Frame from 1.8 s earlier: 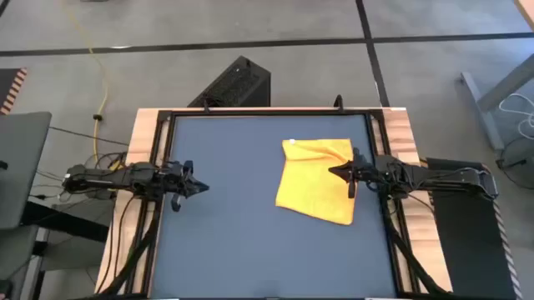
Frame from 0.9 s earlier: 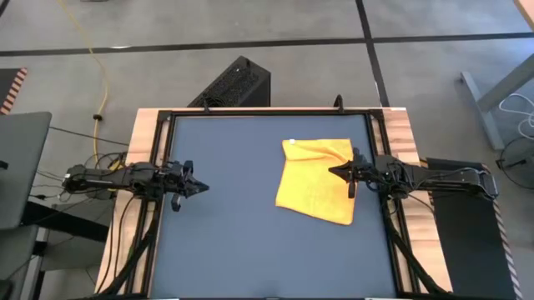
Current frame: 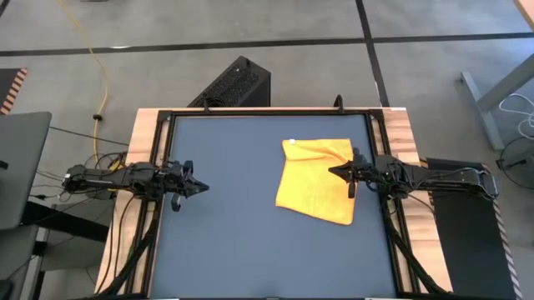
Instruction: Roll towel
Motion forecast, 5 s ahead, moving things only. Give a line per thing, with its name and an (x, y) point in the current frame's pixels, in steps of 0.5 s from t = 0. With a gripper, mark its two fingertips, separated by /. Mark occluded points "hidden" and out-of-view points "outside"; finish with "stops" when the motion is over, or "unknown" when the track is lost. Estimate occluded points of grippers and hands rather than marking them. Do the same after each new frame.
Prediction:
yellow towel: (317, 179) (317, 179) (317, 179) (317, 179) (317, 179) (317, 179) (317, 179) (315, 179) (310, 177) (306, 176) (291, 179)
robot's left gripper: (208, 187)/(208, 187) (210, 172)/(210, 172) (218, 166)/(218, 166) (247, 173)/(247, 173) (276, 177)/(275, 181) (278, 168)/(278, 176) (280, 179)/(279, 187) (283, 195)/(279, 203) (283, 203)/(281, 207) (270, 184)/(270, 184) (234, 184)/(234, 184)
robot's right gripper: (328, 170)/(328, 169) (328, 170)/(328, 169) (328, 170)/(328, 169) (329, 162)/(329, 161) (345, 158)/(345, 157) (336, 169)/(336, 168) (315, 173)/(315, 172) (305, 182)/(305, 179) (304, 173)/(304, 171) (305, 155)/(305, 153) (291, 151)/(291, 150)

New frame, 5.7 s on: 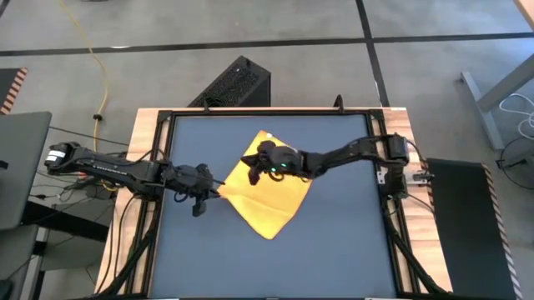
yellow towel: (267, 184) (264, 186) (259, 188) stops
robot's left gripper: (221, 195)/(221, 195) (217, 202)/(217, 202) (212, 202)/(212, 202) (213, 200)/(213, 200) (211, 205)/(211, 205) (212, 196)/(212, 201) (212, 194)/(212, 199) (210, 200)/(210, 202) (212, 201)/(212, 201) (210, 208)/(210, 208) (205, 215)/(205, 220)
robot's right gripper: (241, 157)/(242, 156) (256, 139)/(257, 138) (274, 183)/(274, 183) (281, 217)/(278, 210) (279, 225)/(276, 218) (273, 226)/(270, 220) (263, 246)/(259, 240) (260, 251)/(258, 245) (269, 245)/(267, 238) (279, 185)/(277, 179) (272, 157)/(272, 152)

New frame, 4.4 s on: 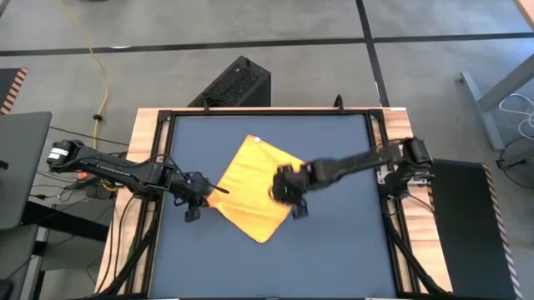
yellow towel: (259, 188) (257, 190) (260, 187) (271, 179) (278, 173) (278, 174) (268, 179) stops
robot's left gripper: (210, 206)/(210, 206) (206, 214)/(207, 218) (206, 207)/(208, 212) (223, 182)/(226, 187) (241, 188)/(242, 191) (239, 194)/(239, 195) (228, 182)/(228, 182) (223, 167)/(223, 167) (226, 202)/(225, 204) (230, 216)/(227, 224) (232, 219)/(229, 226)
robot's right gripper: (281, 199)/(279, 193) (270, 159)/(270, 153) (282, 151)/(283, 146) (305, 145)/(308, 141) (313, 155)/(315, 152) (314, 173)/(316, 168) (301, 194)/(302, 190) (302, 196)/(302, 192) (309, 210)/(307, 205) (311, 214)/(308, 206) (314, 216)/(311, 209)

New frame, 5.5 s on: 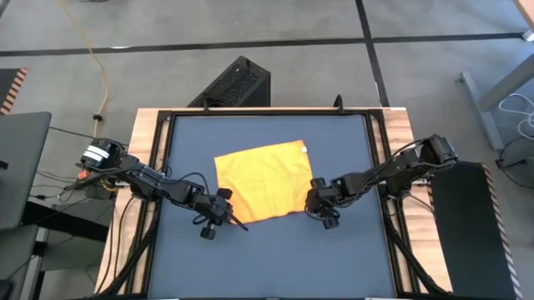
robot's left gripper: (229, 222)/(229, 222) (226, 215)/(226, 215) (221, 209)/(221, 209) (222, 193)/(222, 193) (230, 179)/(230, 179) (231, 180)/(231, 180) (230, 171)/(230, 171) (229, 165)/(229, 165) (226, 160)/(228, 163) (223, 150)/(226, 155) (226, 170)/(228, 174)
robot's right gripper: (313, 212)/(311, 206) (310, 207)/(310, 206) (315, 210)/(315, 210) (304, 183)/(304, 183) (306, 168)/(306, 168) (304, 173)/(304, 173) (306, 165)/(306, 165) (310, 163)/(310, 163) (311, 163)/(313, 160) (310, 164)/(311, 161) (290, 168)/(291, 166)

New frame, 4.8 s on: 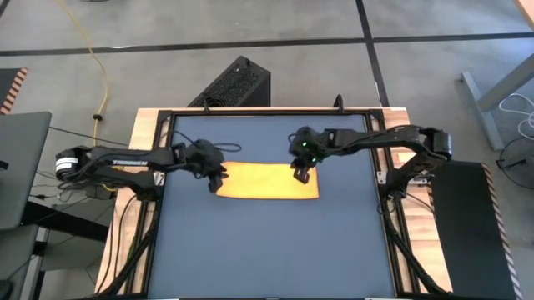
yellow towel: (267, 181) (267, 180) (268, 178) (269, 178) (270, 178) (268, 178) (259, 179) (248, 176) stops
robot's left gripper: (228, 170)/(230, 175) (227, 171)/(230, 175) (219, 167)/(222, 171) (222, 151)/(224, 155) (225, 177)/(227, 181) (222, 179)/(225, 183) (209, 163)/(211, 168) (214, 143)/(216, 148) (239, 170)/(240, 175) (235, 186)/(237, 191) (230, 199)/(231, 204)
robot's right gripper: (289, 168)/(290, 165) (295, 166)/(295, 166) (297, 168)/(297, 168) (295, 163)/(295, 162) (302, 166)/(302, 165) (309, 180)/(310, 179) (301, 198)/(302, 197) (290, 185)/(290, 184) (291, 191)/(287, 187) (291, 185)/(286, 181) (303, 198)/(303, 197)

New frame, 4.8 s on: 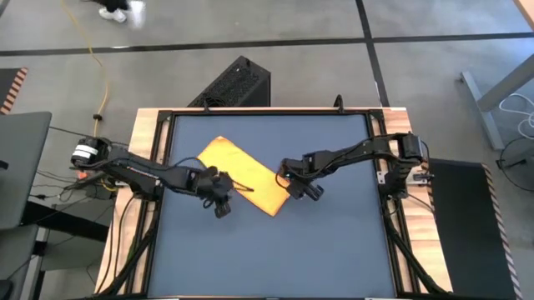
yellow towel: (245, 176) (245, 176) (245, 178) (241, 191) (225, 212) (221, 215) (222, 227) (226, 211) (230, 192) (233, 189) (237, 184)
robot's left gripper: (231, 192)/(233, 197) (233, 198)/(235, 202) (253, 193)/(255, 197) (235, 211)/(236, 213) (221, 222)/(221, 222) (211, 236)/(211, 236) (213, 250)/(213, 251) (211, 229)/(213, 232) (217, 204)/(219, 207) (229, 197)/(230, 201) (233, 191)/(235, 194)
robot's right gripper: (294, 186)/(294, 185) (304, 209)/(303, 208) (284, 178)/(284, 178) (292, 189)/(292, 189) (264, 202)/(263, 202) (232, 190)/(232, 190) (220, 185)/(220, 184) (230, 168)/(230, 167) (239, 148)/(240, 148) (270, 181)/(270, 181) (263, 215)/(263, 215)

